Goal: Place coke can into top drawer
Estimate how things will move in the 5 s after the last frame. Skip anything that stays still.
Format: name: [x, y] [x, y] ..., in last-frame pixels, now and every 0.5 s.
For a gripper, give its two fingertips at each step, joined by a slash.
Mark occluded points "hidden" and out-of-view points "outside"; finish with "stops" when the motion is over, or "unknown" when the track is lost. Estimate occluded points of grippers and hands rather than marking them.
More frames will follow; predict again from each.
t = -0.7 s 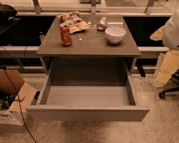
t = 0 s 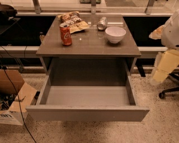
robot gripper: [153, 83]/[150, 36] [133, 74]/[134, 31] [113, 65]/[118, 25] [104, 60]/[108, 24] [95, 55]/[99, 22] [84, 51]/[91, 21] [72, 46]/[81, 19] [65, 43]/[74, 20] [60, 42]/[69, 20] [58, 41]/[65, 23] [59, 39]/[62, 31]

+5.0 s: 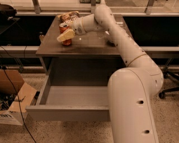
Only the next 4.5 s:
red coke can: [65, 34] [70, 36] [74, 38] [82, 44] [91, 61] [93, 70] [93, 75] [95, 79] [96, 82] [97, 84]
robot gripper: [59, 39]/[62, 31] [64, 40]/[67, 32] [69, 41]/[72, 33] [77, 47]/[79, 38] [86, 64]/[88, 54] [87, 73]/[89, 63] [88, 77]/[90, 68] [90, 82]/[91, 72] [92, 84]/[93, 76] [93, 86]/[94, 77]

